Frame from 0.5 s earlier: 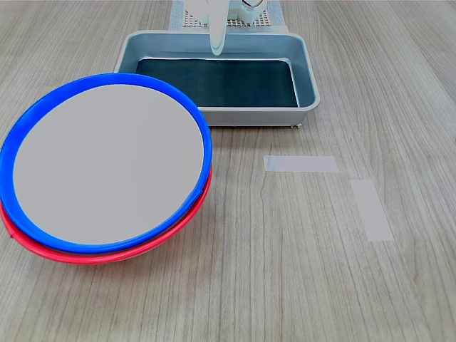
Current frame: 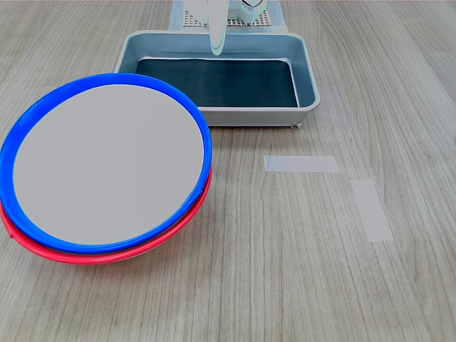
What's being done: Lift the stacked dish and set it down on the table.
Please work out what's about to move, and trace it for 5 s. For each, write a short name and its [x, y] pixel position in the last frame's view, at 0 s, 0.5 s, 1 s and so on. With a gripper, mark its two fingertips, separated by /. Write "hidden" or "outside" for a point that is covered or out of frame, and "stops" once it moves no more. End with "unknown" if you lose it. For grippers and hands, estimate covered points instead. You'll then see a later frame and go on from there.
white bowl with blue rim: [106, 164] [106, 164] [106, 164] [106, 164] [103, 163] [95, 160] [238, 108] [339, 181] [341, 188] stops
white robot gripper: [216, 49]/[217, 55] [215, 48]/[216, 54] [214, 47]/[215, 54] [165, 42]/[170, 51] [124, 83]/[133, 87] [117, 96]/[123, 98] [212, 47]/[213, 51] [292, 116]/[283, 116] [291, 137]/[280, 137] [246, 72]/[236, 71] outside

